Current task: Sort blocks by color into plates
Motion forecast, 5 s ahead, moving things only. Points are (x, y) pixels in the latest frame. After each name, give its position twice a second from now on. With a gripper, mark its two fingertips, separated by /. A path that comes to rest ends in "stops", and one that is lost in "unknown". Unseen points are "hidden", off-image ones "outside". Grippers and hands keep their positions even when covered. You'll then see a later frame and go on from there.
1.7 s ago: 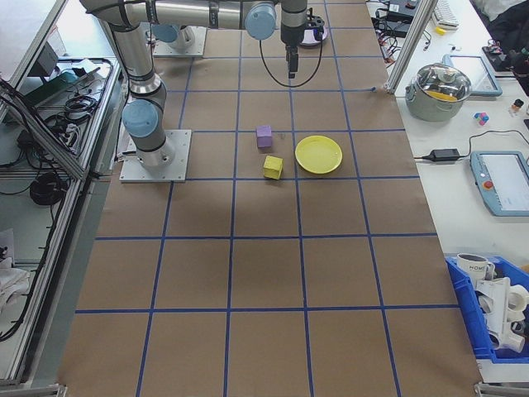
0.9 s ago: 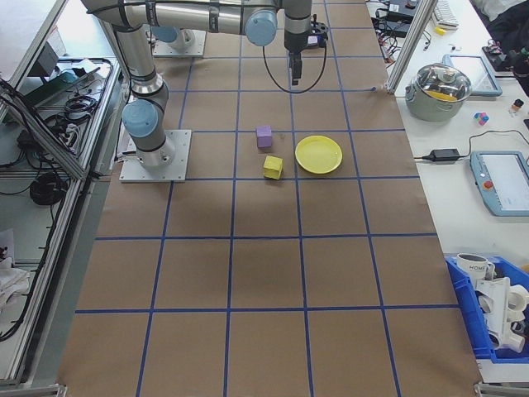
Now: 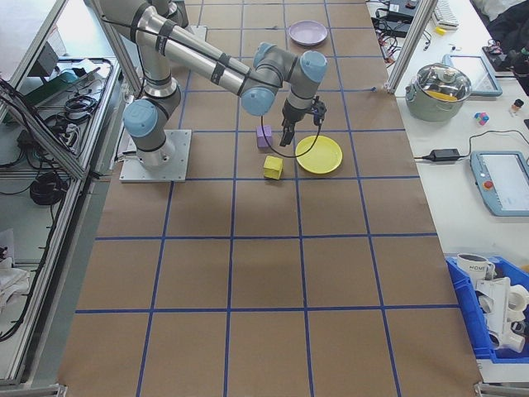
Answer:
yellow block: (273, 167) (273, 167) (273, 167) (273, 167) (279, 164) (295, 155) (318, 144) (319, 146) stops
robot's right gripper: (285, 126)/(283, 145) (282, 148)/(279, 165) (279, 154)/(276, 171) (276, 167)/(276, 167) (280, 165)/(280, 165) (303, 148)/(303, 148) (321, 137)/(322, 147) (321, 136)/(323, 154) (306, 122)/(307, 140) (281, 115)/(283, 133) (267, 120)/(268, 137)

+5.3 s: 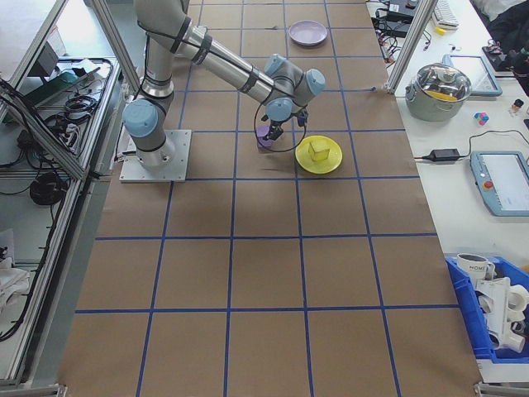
purple block: (264, 136) (267, 133) (270, 129) (272, 117) (274, 85) (271, 75) stops
robot's left gripper: outside outside outside outside outside outside outside outside outside outside (278, 16)/(269, 25)
robot's right gripper: (264, 122)/(265, 138) (263, 133)/(263, 133) (262, 133)/(262, 133) (274, 116)/(274, 116) (275, 80)/(275, 80) (270, 64)/(270, 66) (271, 56)/(265, 71) (283, 49)/(277, 65) (301, 69)/(299, 86) (300, 82)/(303, 100) (292, 77)/(293, 94)

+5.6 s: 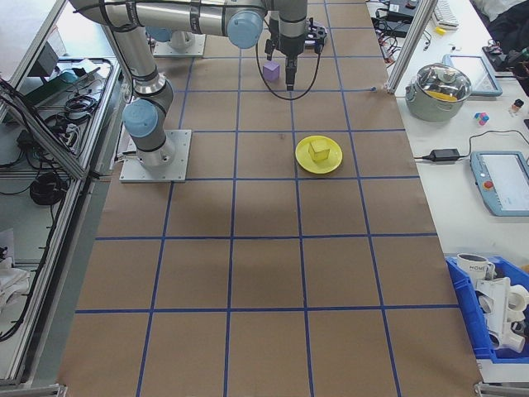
purple block: (271, 71) (271, 71) (271, 71) (271, 71) (271, 71) hidden hidden hidden hidden (308, 26) (308, 28)
robot's left gripper: (279, 53)/(270, 62) (279, 66)/(270, 75) (278, 65)/(269, 75) (279, 65)/(269, 74) (277, 67)/(268, 75) (271, 71)/(267, 74) (273, 62)/(270, 65) (292, 11)/(290, 14) (299, 2)/(299, 5) (307, 12)/(307, 15) (310, 15)/(311, 23)

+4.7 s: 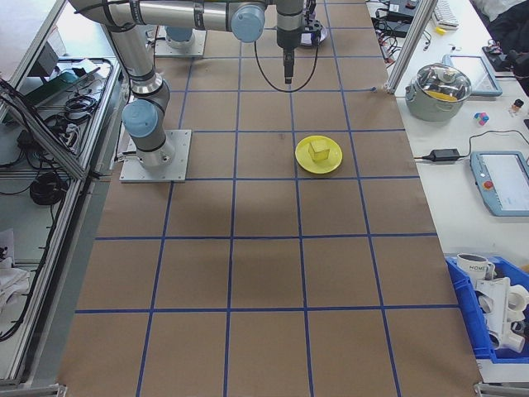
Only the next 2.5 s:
robot's left gripper: (308, 15)/(308, 19) (311, 15)/(312, 24) (312, 15)/(313, 24) (313, 6)/(313, 15) outside outside

